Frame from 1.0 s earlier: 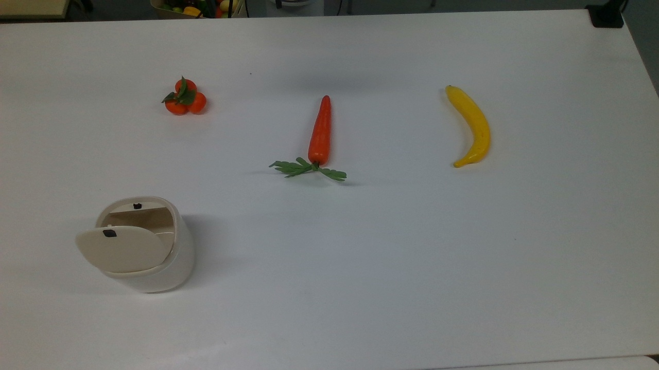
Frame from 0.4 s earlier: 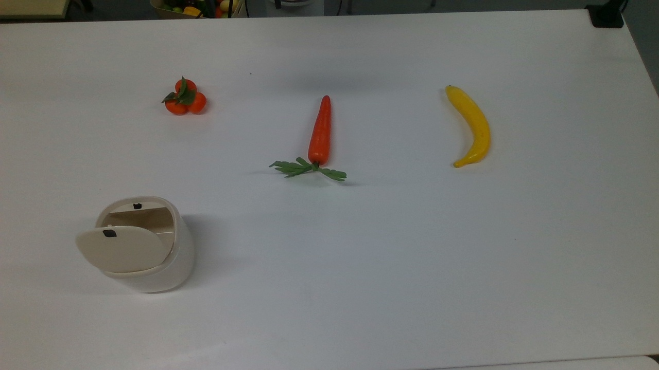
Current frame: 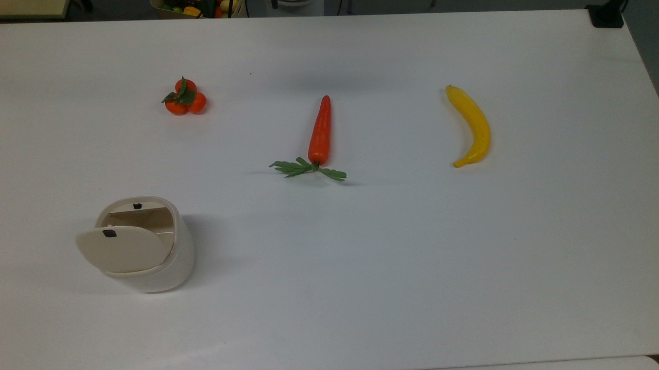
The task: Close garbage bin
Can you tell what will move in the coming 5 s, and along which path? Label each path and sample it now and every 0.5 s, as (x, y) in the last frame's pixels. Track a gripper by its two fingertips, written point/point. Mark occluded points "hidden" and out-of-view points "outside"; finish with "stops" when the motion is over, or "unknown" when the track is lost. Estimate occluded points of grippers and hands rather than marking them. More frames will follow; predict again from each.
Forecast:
gripper: (212, 14)/(272, 8) (210, 14)/(270, 8) (224, 19)/(263, 15) (247, 20)/(247, 20) (251, 36)/(251, 36) (231, 92)/(232, 92) (186, 144)/(187, 144) (139, 189)/(139, 189) (89, 223)/(90, 223) (94, 251)/(95, 251) (98, 253)/(98, 253)

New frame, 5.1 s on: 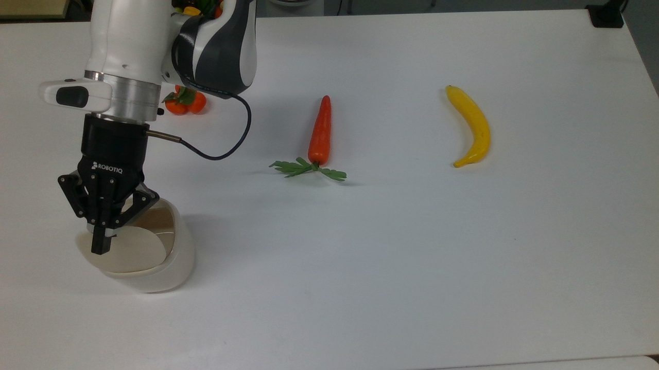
white bin lid: (123, 249) (124, 241) (129, 235) (133, 233) stops
gripper: (99, 252)/(99, 252) (108, 232)/(109, 232) (127, 214)/(127, 215) (133, 212)/(133, 212) (137, 211)/(138, 211) (135, 208)/(136, 208) (145, 143)/(150, 144) (184, 66)/(230, 70) (227, 25)/(283, 27) (261, 10)/(319, 11) (265, 19)/(323, 21)

